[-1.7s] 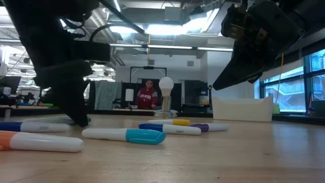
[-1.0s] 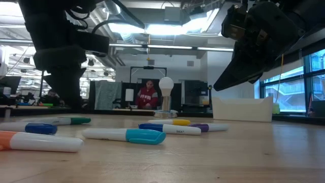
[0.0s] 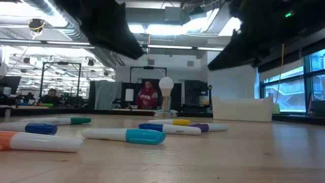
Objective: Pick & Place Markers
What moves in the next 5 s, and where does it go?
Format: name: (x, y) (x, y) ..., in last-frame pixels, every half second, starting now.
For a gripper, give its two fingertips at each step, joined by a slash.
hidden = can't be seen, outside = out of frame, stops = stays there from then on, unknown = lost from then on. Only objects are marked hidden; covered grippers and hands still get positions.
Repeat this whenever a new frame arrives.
light-blue-capped marker: (41, 121) (41, 121) (41, 121) (41, 121) (41, 121) (41, 121) (41, 121) (39, 120) (42, 101) hidden hidden
robot's left gripper: (139, 58)/(142, 55) (106, 64)/(108, 64) (106, 66)/(108, 68) (99, 89)/(101, 92) (97, 78)/(100, 77) (67, 101)/(70, 103) (65, 116)/(69, 118) (61, 122)/(65, 124) (64, 112)/(64, 113) outside outside
robot's right gripper: (209, 71)/(209, 71) (213, 70)/(213, 70) (212, 77)/(212, 78) (210, 82)/(210, 82) (199, 77)/(200, 78) (206, 78)/(206, 79) (202, 76)/(202, 77) (204, 75)/(204, 76) (207, 74)/(208, 75) (211, 73)/(211, 74) (211, 72)/(211, 73)

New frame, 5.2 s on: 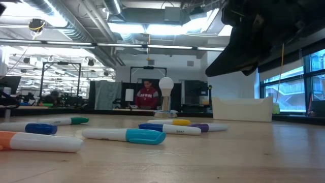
green-capped marker: (62, 121) (62, 121) (62, 121) (60, 121) (47, 106) (2, 51) hidden hidden hidden hidden hidden
blue-capped marker: (24, 128) (24, 128) (24, 128) (24, 128) (24, 128) (24, 128) (24, 128) (24, 128) (21, 128) (16, 127) (12, 127)
robot's left gripper: outside (36, 50)/(41, 49) (66, 110)/(70, 115) (63, 122)/(66, 128) (53, 110)/(53, 112) outside outside outside (35, 69)/(23, 67) (47, 111)/(18, 116) (21, 146)/outside
robot's right gripper: (208, 74)/(208, 74) (208, 75)/(208, 75) (207, 73)/(207, 73) (211, 78)/(211, 79) (211, 78)/(211, 79) (209, 80)/(209, 81) (208, 82)/(208, 82) (212, 84)/(212, 85) stops

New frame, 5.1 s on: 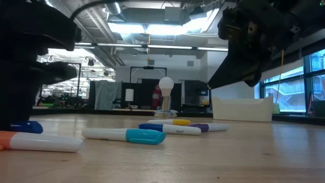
orange-capped marker: (34, 142) (34, 142) (34, 142) (34, 142) (34, 142) (26, 129) (16, 114) hidden hidden hidden hidden
robot's left gripper: (12, 147)/outside (6, 77)/outside outside outside (45, 83)/(15, 77) (28, 151)/outside (12, 120)/(8, 121) outside outside (55, 70)/(43, 65) (126, 78)/(114, 74)
robot's right gripper: (210, 86)/(210, 86) (213, 86)/(213, 87) (223, 112)/(224, 112) (201, 91)/(201, 92) (201, 90)/(201, 90) (203, 91)/(203, 92) (203, 91)/(203, 92) (203, 92)/(203, 92) (199, 89)/(199, 89) (202, 91)/(202, 92) (219, 92)/(219, 93)

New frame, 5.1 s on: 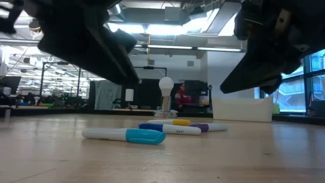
turquoise-capped marker: (124, 135) (132, 136) (119, 119) (31, 66) hidden hidden hidden hidden hidden hidden hidden
yellow-capped marker: (169, 123) (169, 123) (169, 123) (169, 123) (169, 123) (169, 123) (169, 123) (168, 122) (165, 122) (158, 121) (150, 120)
robot's left gripper: (133, 82)/(121, 79) (131, 142)/(115, 145) (136, 149)/(133, 151) (26, 65)/(21, 64) outside outside (114, 41)/(110, 40) (180, 84)/(182, 85) (173, 126)/(175, 128) (174, 108)/(175, 109) (157, 109)/(158, 113)
robot's right gripper: (222, 90)/(222, 91) (235, 85)/(235, 86) (238, 84)/(238, 85) (237, 84)/(237, 85) (226, 85)/(226, 86) (216, 88)/(216, 89) (225, 86)/(226, 87) (227, 85)/(228, 86) (232, 87)/(232, 88) (240, 88)/(240, 89) (240, 88)/(240, 90)

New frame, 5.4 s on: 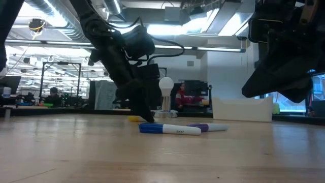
yellow-capped marker: (144, 119) (139, 119) (12, 51) hidden hidden hidden hidden hidden hidden hidden hidden
blue-capped marker: (170, 129) (170, 129) (170, 129) (170, 129) (170, 129) (168, 128) (135, 114) (15, 60) hidden hidden hidden
robot's left gripper: (149, 124)/(148, 126) (142, 124)/(142, 125) (23, 56)/(21, 54) outside (120, 70)/(115, 67) (163, 131)/(159, 134) (145, 127)/(144, 128) outside outside outside (42, 1)/outside
robot's right gripper: (245, 93)/(245, 94) (246, 95)/(246, 96) (237, 102)/(237, 103) (209, 105)/(209, 106) (189, 35)/(189, 36) (212, 43)/(212, 43) (214, 39)/(215, 40) (205, 46)/(205, 46) (205, 45)/(205, 46) (205, 41)/(205, 41) (205, 41)/(205, 41)

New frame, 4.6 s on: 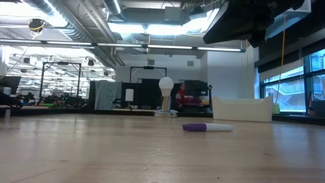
purple-capped marker: (208, 128) (208, 128) (208, 128) (208, 128) (195, 121) (112, 85) hidden hidden hidden hidden hidden
robot's left gripper: outside outside (167, 67)/(169, 65) (200, 106)/(204, 105) (192, 144)/(194, 146) (123, 103)/(121, 103) outside outside outside (78, 29)/(78, 29) (87, 37)/(87, 37)
robot's right gripper: (205, 41)/(205, 41) (206, 42)/(206, 43) (224, 61)/(224, 61) (231, 57)/(232, 58) (236, 57)/(237, 59) (240, 60)/(241, 61) (241, 55)/(242, 58) (241, 55)/(241, 58) (225, 54)/(226, 55) (197, 63)/(197, 64) (168, 44)/(168, 44)

